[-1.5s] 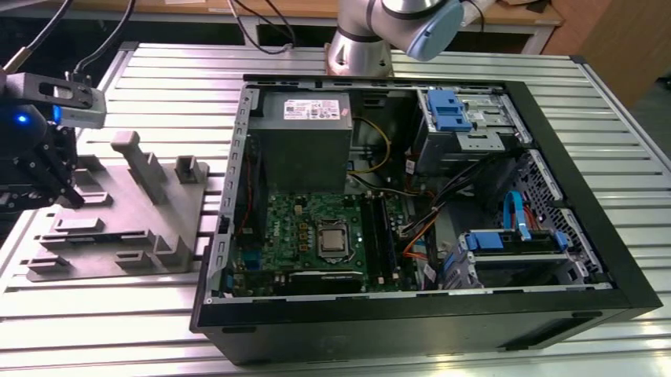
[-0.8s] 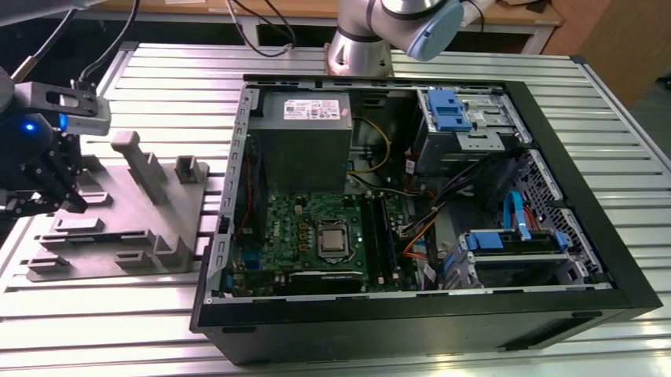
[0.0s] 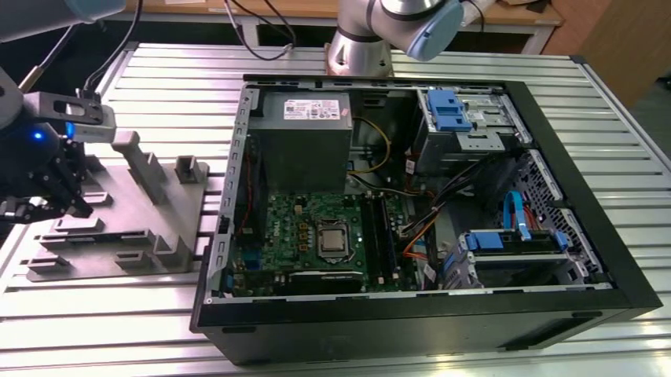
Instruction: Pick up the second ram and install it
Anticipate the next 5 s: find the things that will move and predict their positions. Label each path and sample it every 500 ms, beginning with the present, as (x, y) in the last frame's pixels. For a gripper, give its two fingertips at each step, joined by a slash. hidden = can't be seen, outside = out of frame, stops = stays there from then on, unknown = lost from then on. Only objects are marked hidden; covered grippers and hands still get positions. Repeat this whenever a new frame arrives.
gripper: (88, 226)/(88, 226) (88, 228)/(88, 228) (90, 229)/(90, 229) (90, 232)/(90, 232) (91, 235)/(91, 235) (92, 238)/(92, 238) (93, 241)/(93, 241) stops

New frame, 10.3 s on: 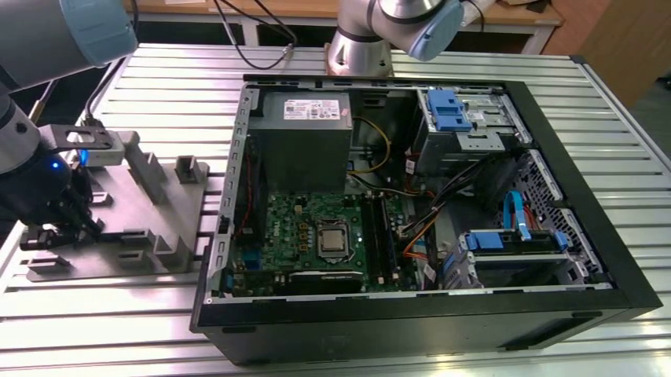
RAM stick: (95, 239) (95, 239) (95, 239) (95, 238) (94, 238) (93, 237) (92, 236) (90, 235) (88, 232) (85, 228) (81, 224)
gripper: (97, 245)/(95, 250) (97, 244)/(95, 250) (97, 244)/(95, 250) (96, 247)/(96, 248) (96, 247)/(96, 248) (96, 247)/(96, 247) (95, 245)/(94, 246) (92, 243)/(92, 244) (89, 240)/(89, 241) (85, 237)/(85, 237) (80, 232)/(80, 233)

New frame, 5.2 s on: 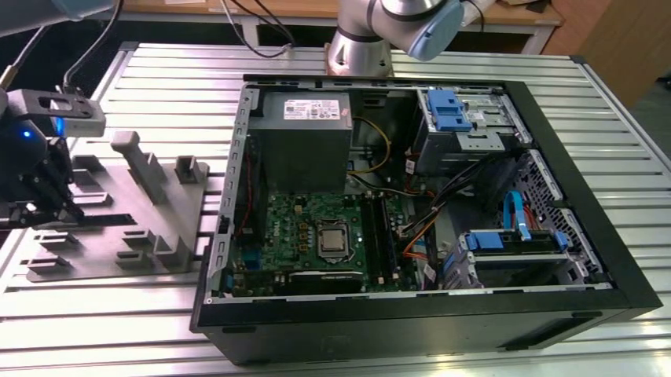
RAM stick: (80, 222) (74, 216) (70, 211) (65, 205) (59, 199) (54, 193) (48, 186) (41, 179) (33, 171) (26, 163) (21, 157)
gripper: (78, 230)/(78, 231) (72, 225)/(72, 226) (67, 220)/(67, 221) (61, 214)/(61, 215) (55, 209)/(55, 210) (49, 202)/(49, 203) (43, 196)/(42, 197) (35, 189)/(35, 190) (28, 181)/(27, 182) (21, 175)/(20, 176) (14, 169)/(14, 170)

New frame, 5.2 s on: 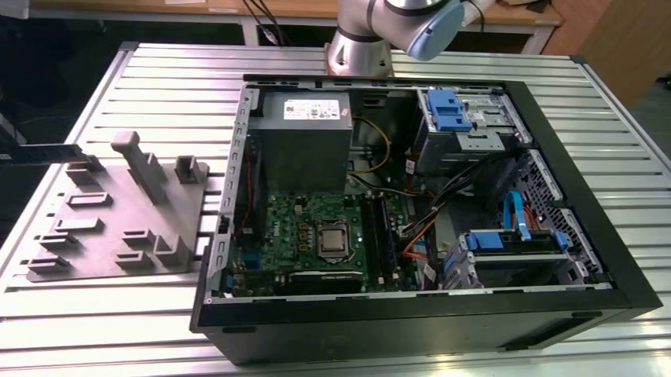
RAM stick: (19, 155) (14, 149) (13, 148) (16, 148) (25, 148) (34, 148) (44, 148) (53, 148) (64, 148) (75, 148) (85, 148)
gripper: (11, 166)/(11, 167) (5, 160)/(4, 161) (4, 159)/(4, 160) (8, 159)/(7, 160) (18, 159)/(17, 160) (29, 159)/(28, 160) (40, 158)/(39, 159) (51, 158)/(51, 159) (63, 158)/(62, 159) (74, 157)/(73, 159) (84, 157)/(83, 158)

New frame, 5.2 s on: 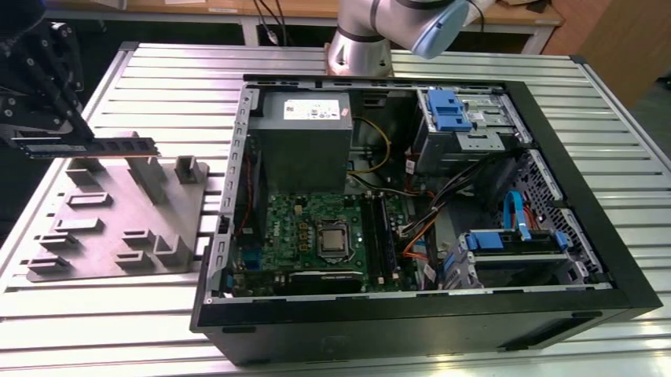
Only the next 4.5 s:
RAM stick: (89, 148) (97, 147) (100, 146) (100, 143) (100, 142) (107, 142) (118, 142) (133, 142) (148, 142) (161, 142)
gripper: (88, 157)/(87, 158) (98, 157)/(97, 158) (101, 156)/(100, 157) (98, 152)/(98, 153) (98, 152)/(98, 153) (106, 152)/(105, 153) (120, 151)/(119, 152) (134, 151)/(134, 152) (147, 151)/(146, 152) (158, 150)/(158, 152)

